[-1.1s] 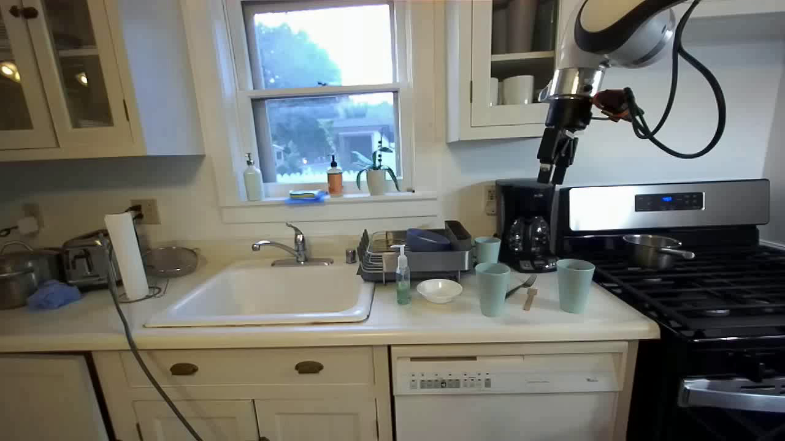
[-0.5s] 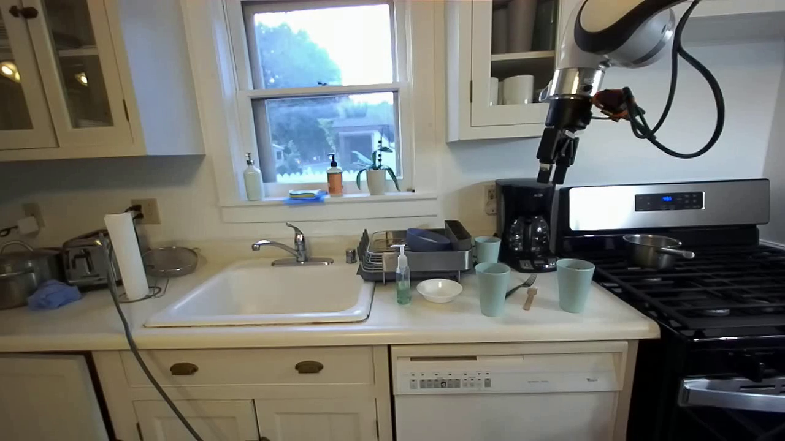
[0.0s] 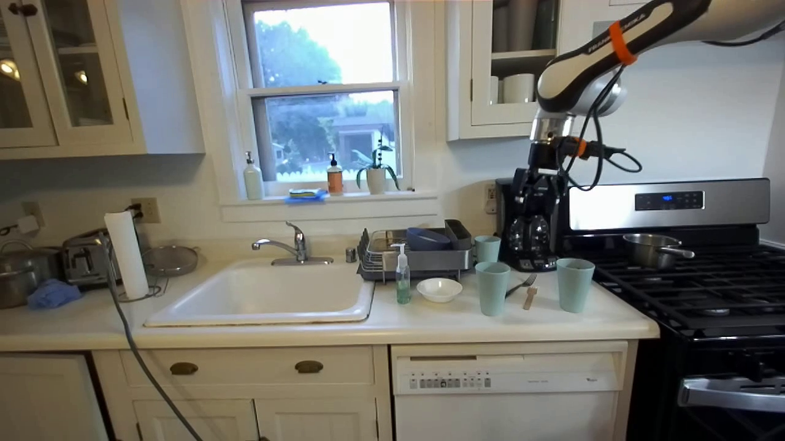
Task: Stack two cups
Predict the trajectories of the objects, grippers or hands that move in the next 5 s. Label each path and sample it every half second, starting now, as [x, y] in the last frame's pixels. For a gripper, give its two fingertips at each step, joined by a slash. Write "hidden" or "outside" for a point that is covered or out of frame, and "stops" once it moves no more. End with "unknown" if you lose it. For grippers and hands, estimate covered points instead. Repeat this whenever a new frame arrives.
mint green cup: [487, 256] [487, 256] [487, 256] [487, 256] [487, 256] [487, 256] [487, 256] [487, 254] [488, 246] [494, 237] [504, 216]
gripper: [549, 214]/[522, 214] [538, 233]/[506, 230] [538, 241]/[507, 236] [534, 239]/[504, 234] [524, 248]/[497, 239] [517, 250]/[494, 239] [510, 253]/[492, 242] [504, 250]/[497, 246] [505, 236]/[504, 236] [515, 226]/[514, 225] [526, 197]/[525, 197]

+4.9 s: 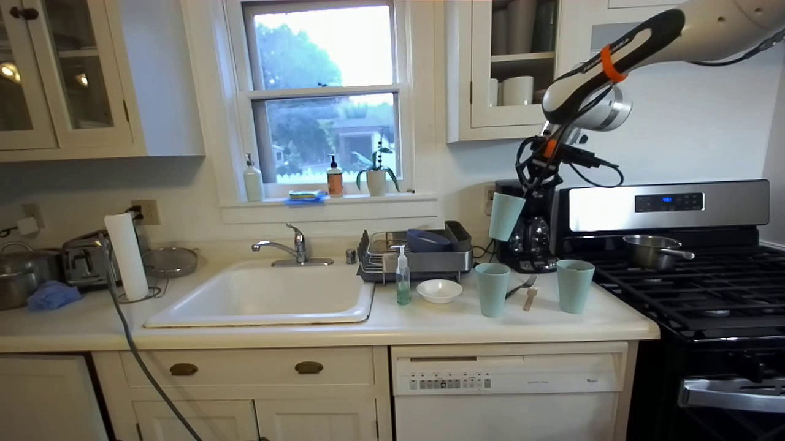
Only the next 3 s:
mint green cup: [505, 217] [500, 221] [500, 239] [497, 259] [495, 279] stops
gripper: [526, 200]/[525, 200] [517, 197]/[516, 197] [516, 211]/[515, 211] [510, 219]/[509, 219] [511, 226]/[501, 226] [532, 219]/[505, 218] [580, 226]/[544, 232]

